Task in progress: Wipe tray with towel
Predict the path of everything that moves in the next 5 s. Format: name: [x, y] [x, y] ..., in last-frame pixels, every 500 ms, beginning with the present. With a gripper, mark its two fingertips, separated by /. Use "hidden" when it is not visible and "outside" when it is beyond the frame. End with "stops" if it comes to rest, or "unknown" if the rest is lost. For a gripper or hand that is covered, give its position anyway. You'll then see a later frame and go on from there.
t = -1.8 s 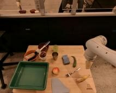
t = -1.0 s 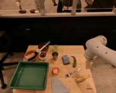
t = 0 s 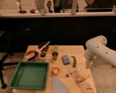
robot's right gripper: [87, 69]/[84, 56] [87, 69]/[84, 56] [86, 71]/[87, 59] [80, 76]/[82, 63] [78, 80]/[81, 66] [78, 80]/[81, 66] [75, 84]/[79, 70] [69, 89]/[75, 75] [63, 92]/[68, 79] outside/[67, 80] outside/[67, 82]

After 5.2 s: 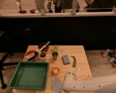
gray towel: [59, 87] [59, 87] [59, 85] [59, 85] [59, 85] [59, 82] [56, 80] [47, 80] [34, 81] [33, 81] [30, 81]
robot's right gripper: outside/[68, 82] outside/[67, 85] [64, 90]/[65, 88] [65, 90]/[65, 89] [64, 90]/[65, 89] [66, 87]/[66, 86] [66, 84]/[67, 83] [57, 83]/[57, 82] [45, 81]/[45, 80] [44, 81]/[44, 80] [43, 80]/[43, 79]

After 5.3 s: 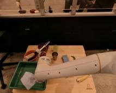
gray towel: [29, 80] [24, 81] [23, 81] [26, 79] [31, 77] [32, 77] [31, 76] [26, 78] [28, 78] [30, 75] [31, 75]
robot's right gripper: [39, 79]/[39, 78] [33, 79]/[33, 78] [30, 80]/[30, 79] [33, 78]/[33, 77] [39, 76]/[39, 75] [39, 77]/[39, 76] [38, 76]/[39, 75] [32, 76]/[32, 76] [35, 77]/[35, 77] [39, 74]/[39, 73] [33, 75]/[33, 74]

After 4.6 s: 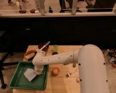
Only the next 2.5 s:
gray towel: [30, 75] [31, 75] [31, 76] [32, 77] [30, 78] [28, 79]
robot's right gripper: [38, 74]/[38, 73] [32, 76]/[32, 75] [36, 78]/[36, 77] [39, 75]/[39, 74] [32, 75]/[32, 74] [31, 77]/[31, 76]

